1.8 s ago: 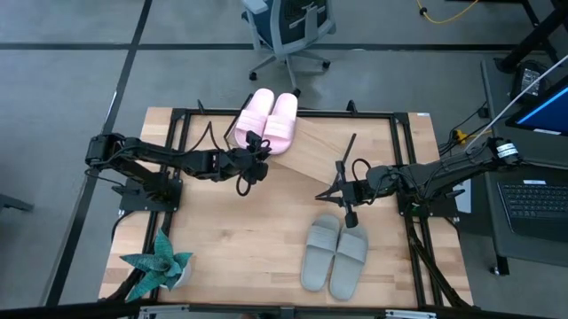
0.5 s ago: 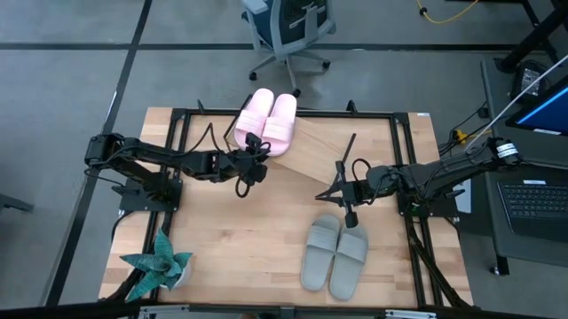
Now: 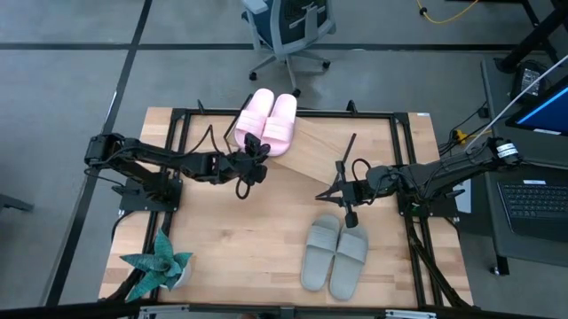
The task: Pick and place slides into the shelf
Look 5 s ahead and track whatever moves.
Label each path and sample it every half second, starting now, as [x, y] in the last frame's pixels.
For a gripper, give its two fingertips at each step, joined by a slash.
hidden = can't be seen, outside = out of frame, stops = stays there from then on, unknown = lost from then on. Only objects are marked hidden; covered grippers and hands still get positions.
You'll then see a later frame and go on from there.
robot's left gripper: [270, 149]/[268, 155] [268, 154]/[268, 161] [259, 169]/[258, 177] [243, 183]/[241, 192] [237, 192]/[235, 201] [230, 195]/[227, 204] stops
robot's right gripper: [315, 199]/[315, 198] [316, 199]/[315, 198] [316, 204]/[316, 203] [309, 217]/[309, 216] [301, 238]/[301, 238] [301, 245]/[301, 245] [315, 248]/[315, 248] [317, 249]/[319, 247] [318, 253]/[323, 245] [307, 258]/[312, 249] [312, 266]/[319, 257]

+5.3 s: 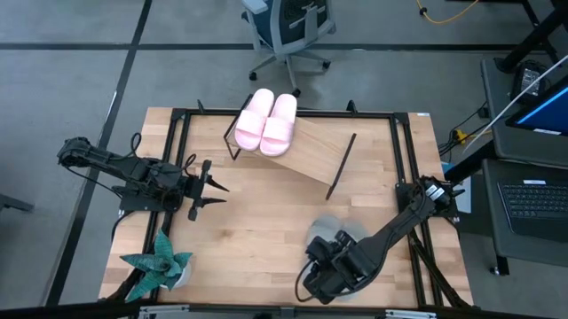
robot's right gripper: [315, 265]/[321, 256] [323, 253]/[329, 243] [321, 258]/[327, 249] [312, 271]/[318, 261] [317, 264]/[323, 255] [309, 270]/[315, 261] [310, 266]/[316, 256] [315, 255]/[320, 246] [321, 253]/[326, 244] [321, 250]/[326, 241] [319, 246]/[325, 237]

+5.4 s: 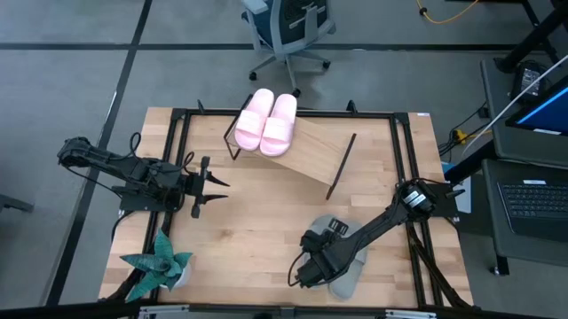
gray slide sandal: [318, 251] [318, 251] [316, 251] [310, 245] [303, 222] [296, 198] [302, 179] [314, 168] [318, 143] [313, 140] [313, 139]
robot's right gripper: [320, 244]/[325, 237] [322, 241]/[322, 240] [322, 240]/[323, 240] [318, 231]/[318, 230] [306, 223]/[306, 222] [299, 193]/[299, 193] [308, 165]/[308, 164] [323, 158]/[324, 158] [325, 130]/[326, 129] [320, 127]/[320, 126] [323, 122]/[323, 121]

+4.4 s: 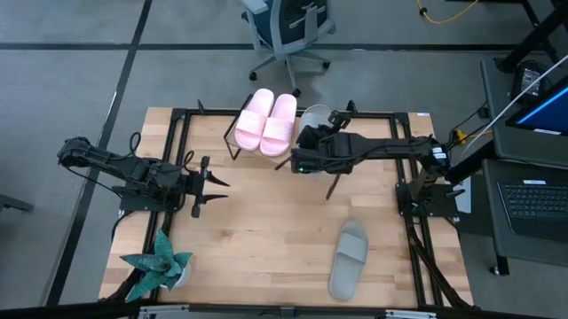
gray slide sandal: [313, 140] [313, 139] [313, 139] [312, 139] [310, 142] [308, 145] [307, 146] stops
robot's right gripper: [319, 127]/[320, 127] [323, 122]/[323, 122] [321, 123]/[321, 122] [319, 126]/[319, 125] [317, 130]/[317, 129] [312, 135]/[313, 134] [308, 134]/[308, 133] [307, 137]/[308, 134] [306, 137]/[308, 134] [304, 140]/[309, 130] [305, 134]/[313, 123]

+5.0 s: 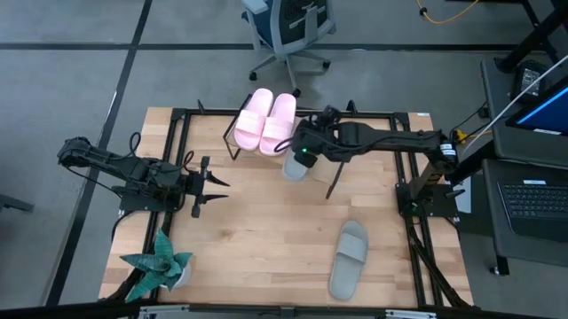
robot's right gripper: [305, 134]/[313, 123] [304, 140]/[311, 129] [301, 147]/[308, 135] [299, 151]/[307, 140] [297, 156]/[305, 145] [295, 164]/[301, 152] [311, 206]/[315, 193] [337, 233]/[342, 219] [338, 239]/[345, 226] [342, 247]/[348, 234] [351, 266]/[357, 253]

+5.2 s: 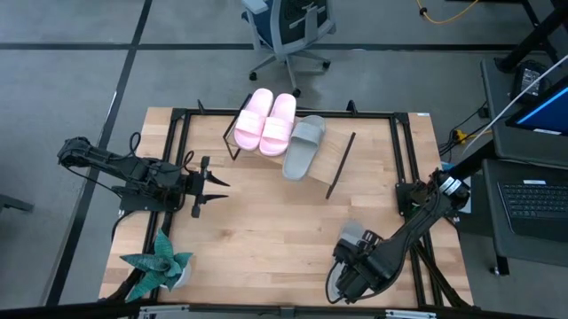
robot's right gripper: [349, 268]/[356, 256] [345, 273]/[351, 264] [347, 287]/[352, 281] [352, 281]/[356, 275] [353, 267]/[357, 261] [350, 267]/[354, 261] [352, 261]/[355, 255] [351, 260]/[355, 254] [351, 260]/[355, 253] [350, 252]/[354, 246] [351, 247]/[353, 244]

